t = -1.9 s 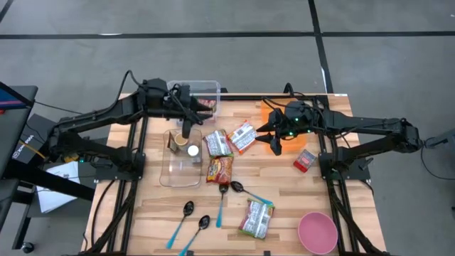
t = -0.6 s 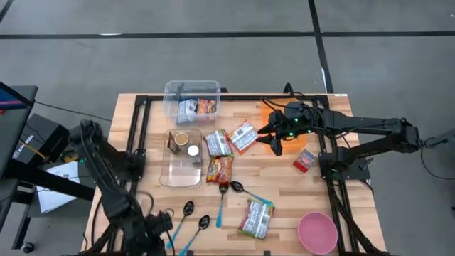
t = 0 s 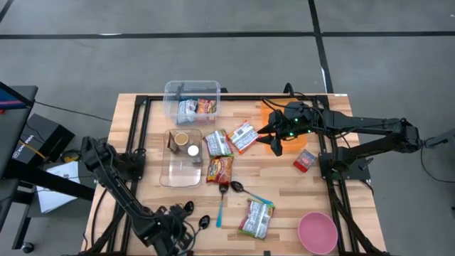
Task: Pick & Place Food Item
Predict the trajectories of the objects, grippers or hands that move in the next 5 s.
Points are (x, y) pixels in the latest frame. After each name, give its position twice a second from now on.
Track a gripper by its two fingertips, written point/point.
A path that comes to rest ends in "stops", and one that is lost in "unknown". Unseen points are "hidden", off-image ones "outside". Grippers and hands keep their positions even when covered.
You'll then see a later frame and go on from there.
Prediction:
spoon with blue handle: (181, 223) (181, 223) (181, 223) (181, 222) (182, 221) (186, 208) (207, 168) (228, 129) (237, 110) (241, 114) (240, 118)
robot's left gripper: (182, 225)/(185, 229) (182, 221)/(184, 223) (183, 219)/(186, 221) (180, 220)/(181, 220) (180, 219)/(180, 219) (187, 212)/(187, 212) (209, 165)/(209, 165) (230, 123)/(230, 123) (239, 106)/(239, 106) (244, 112)/(245, 112) (242, 118)/(242, 119)
robot's right gripper: (256, 140)/(257, 133) (257, 137)/(258, 131) (257, 138)/(258, 131) (257, 138)/(258, 131) (257, 138)/(258, 131) (256, 137)/(258, 130) (253, 134)/(254, 127) (252, 120)/(254, 113) (252, 112)/(253, 106) (248, 105)/(250, 99) (246, 106)/(248, 100)

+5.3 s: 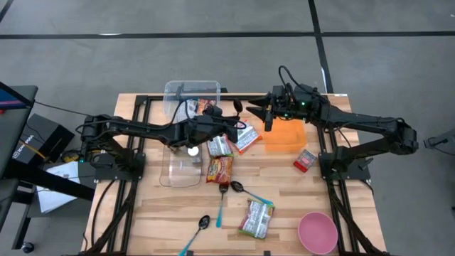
spoon with blue handle: (237, 119) (237, 122) (237, 122) (237, 122) (237, 123) (251, 121) (268, 118) (285, 116) (286, 119) (284, 123) (283, 126)
robot's left gripper: (239, 118)/(239, 118) (239, 120)/(239, 120) (239, 122)/(239, 122) stops
robot's right gripper: (246, 107)/(248, 101) (238, 110)/(240, 105) (239, 108)/(240, 104) (240, 106)/(240, 106) (240, 106)/(240, 106) (249, 109)/(249, 109) (274, 104)/(274, 104) (289, 98)/(289, 98) (288, 104)/(288, 104) (290, 108)/(290, 108) (290, 109)/(290, 109)

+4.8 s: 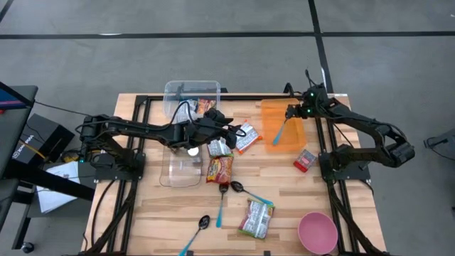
robot's left gripper: (234, 119)/(240, 125) (234, 119)/(240, 126) (234, 120)/(240, 126) (233, 119)/(240, 125) (233, 119)/(240, 126) (234, 120)/(241, 127) (234, 120)/(241, 127) (235, 123)/(239, 133) (193, 159)/(191, 169) (166, 247)/(164, 255) outside
robot's right gripper: (290, 110)/(290, 110) (290, 109)/(290, 109) (290, 109)/(291, 109) (289, 108)/(291, 108) (283, 107)/(285, 106) (268, 123)/(267, 122) (268, 133)/(266, 133) (268, 131)/(266, 131) (269, 126)/(267, 125) stops

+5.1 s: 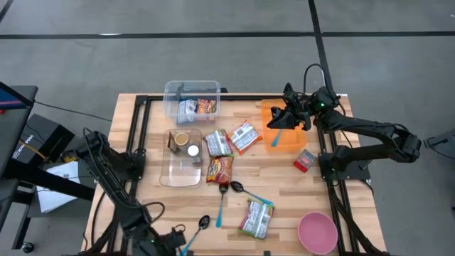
spoon with blue handle: (195, 235) (195, 235) (195, 235) (195, 235) (196, 235) (195, 235) (195, 234) (200, 231) (209, 206) (223, 152) (233, 113)
robot's left gripper: outside (197, 237)/(198, 244) (192, 224)/(195, 234) (192, 236)/(195, 243) (196, 234)/(200, 240) (195, 230)/(197, 234) (196, 232)/(196, 232) (203, 230)/(203, 230) (212, 209)/(212, 209) (225, 145)/(225, 145) (233, 105)/(233, 105)
robot's right gripper: (270, 126)/(267, 126) (270, 127)/(267, 126) (271, 130)/(269, 129) (273, 131)/(270, 130) (274, 128)/(271, 128) (274, 129)/(272, 128) (274, 129)/(272, 128) (274, 129)/(271, 128) (272, 126)/(270, 125) (269, 106)/(266, 104) (256, 95)/(256, 91)

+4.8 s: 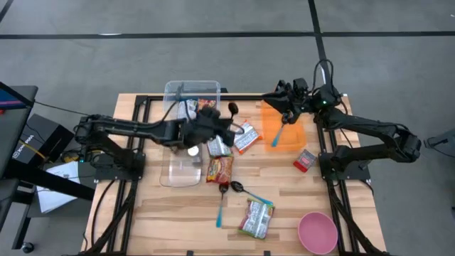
spoon with blue handle: (231, 122) (234, 103) (241, 95) (242, 99) (242, 100) (243, 100) (246, 96) (260, 92) (280, 108) (288, 117) (289, 119)
robot's left gripper: (232, 120)/(232, 120) (235, 94)/(235, 94) (241, 92)/(242, 92) (244, 98)/(244, 98) (244, 99)/(244, 99) (245, 100)/(245, 100) (243, 99)/(244, 100) (234, 99)/(238, 103) (219, 94)/(223, 99) stops
robot's right gripper: (263, 98)/(262, 96) (254, 98)/(255, 90) (250, 105)/(251, 99) (242, 109)/(243, 103) (242, 108)/(243, 105) (242, 107)/(243, 107) (243, 105)/(243, 105) (259, 99)/(259, 99) (277, 112)/(277, 112) (285, 121)/(285, 121) (286, 126)/(286, 126)

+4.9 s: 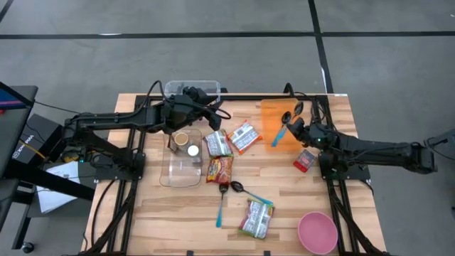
spoon with blue handle: (289, 119) (287, 122) (287, 122) (282, 125) (278, 127) stops
robot's right gripper: (287, 125)/(287, 125) (283, 128)/(283, 128) (283, 128)/(283, 128) (283, 127)/(284, 128) (281, 123)/(282, 124) (278, 108)/(278, 108) (269, 106)/(269, 106) (268, 110)/(268, 110) (267, 105)/(267, 105) (267, 103)/(267, 103) (262, 105)/(262, 105)

